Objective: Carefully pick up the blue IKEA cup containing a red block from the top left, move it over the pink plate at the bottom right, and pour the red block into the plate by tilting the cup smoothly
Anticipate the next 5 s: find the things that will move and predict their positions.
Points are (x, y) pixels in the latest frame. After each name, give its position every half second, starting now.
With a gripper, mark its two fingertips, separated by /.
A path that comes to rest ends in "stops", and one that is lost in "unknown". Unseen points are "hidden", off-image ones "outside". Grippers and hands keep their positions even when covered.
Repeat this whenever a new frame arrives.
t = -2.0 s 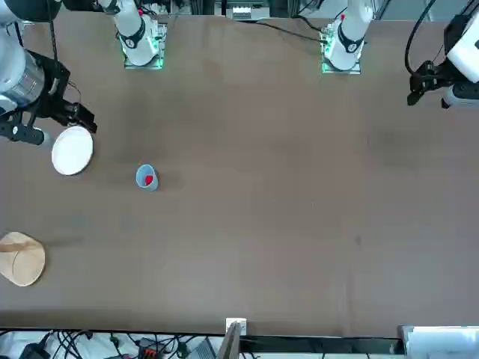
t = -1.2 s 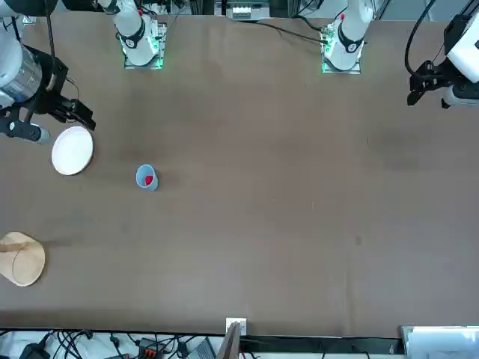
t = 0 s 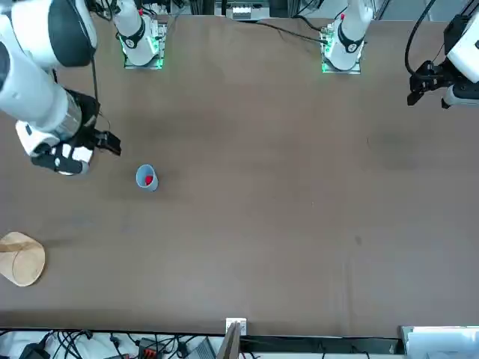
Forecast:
left gripper: (119, 155)/(119, 143) (128, 173)/(129, 162) (138, 173)/(140, 162) (146, 173)/(148, 162) (151, 172)/(155, 161) (156, 171)/(160, 160) (160, 170)/(165, 159) (162, 174)/(167, 163) (162, 175)/(167, 165) stops

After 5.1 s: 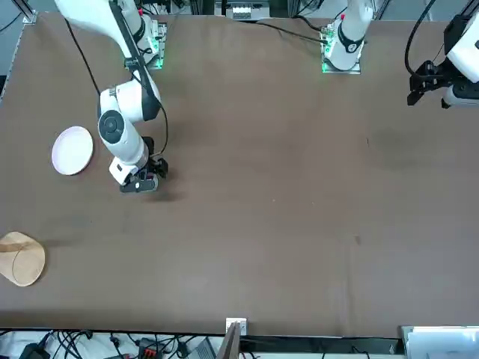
blue cup: (147, 178) (147, 178) (147, 178) (147, 178) (146, 178) (146, 178) (141, 175) (122, 165) (97, 150) (81, 142) (74, 141)
red block: (149, 180) (149, 180) (149, 180) (149, 180) hidden hidden (141, 176) (120, 164) (93, 149) (80, 141) hidden
left gripper: (161, 178)/(166, 168) (160, 178)/(165, 168) (159, 178)/(164, 168) (158, 177)/(162, 169) (156, 173)/(158, 171) (155, 172)/(157, 170) (151, 169)/(153, 166) (131, 157)/(132, 155) (104, 144)/(105, 141) (88, 137)/(88, 134) (80, 135)/(80, 132)

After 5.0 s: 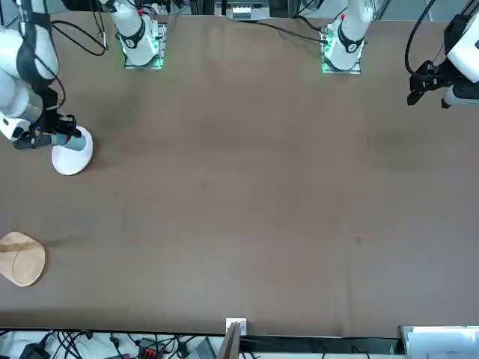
blue cup: (74, 141) (74, 139) (78, 135) (79, 131) (80, 130) (81, 130) (81, 130) (76, 129) stops
left gripper: (80, 135)/(80, 132) (82, 134)/(82, 131) (82, 130)/(83, 127) (82, 128)/(83, 125) (81, 126)/(82, 123) (79, 126)/(80, 123) (78, 126)/(79, 123) (73, 123)/(73, 120) stops

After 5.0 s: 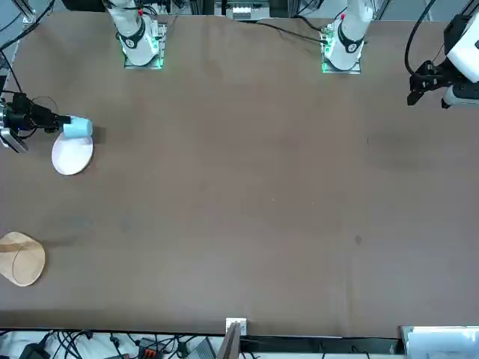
blue cup: (77, 127) (77, 130) (77, 131) (76, 129) (75, 127) (73, 126) (72, 127) (72, 143) (75, 154) (85, 168) (85, 170)
left gripper: (70, 121)/(71, 118) (70, 124)/(70, 121) (70, 125)/(70, 122) (68, 124)/(68, 121) (67, 121)/(67, 118) (64, 120)/(64, 117) (64, 121)/(64, 118) (65, 137)/(65, 134) (73, 146)/(73, 143) (90, 161)/(91, 158) (93, 164)/(94, 161)

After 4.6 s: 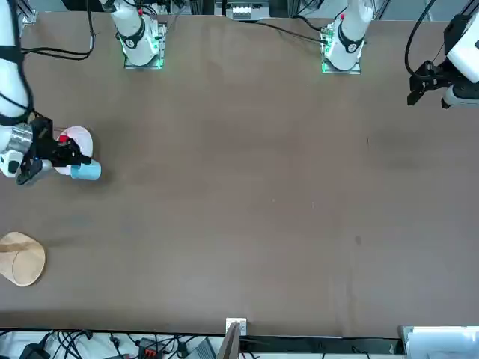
blue cup: (85, 169) (85, 171) (92, 168) (110, 162) (126, 164) (136, 172) (141, 177) stops
left gripper: (91, 162)/(91, 159) (94, 165)/(94, 162) (102, 165)/(103, 162) (119, 163)/(120, 160) (135, 170)/(137, 167) (145, 181)/(147, 179) (150, 186)/(152, 184) (152, 188)/(155, 186) (152, 191)/(156, 187) (154, 195)/(156, 184) (153, 202)/(153, 191)

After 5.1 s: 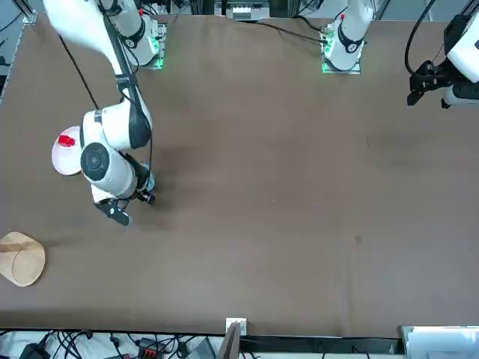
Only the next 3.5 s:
left gripper: (152, 203)/(152, 193) (140, 209)/(141, 199) (114, 203)/(113, 192) (83, 183)/(81, 174) (88, 152)/(85, 141) (92, 144)/(90, 132) (89, 146)/(86, 134) (87, 147)/(85, 135)

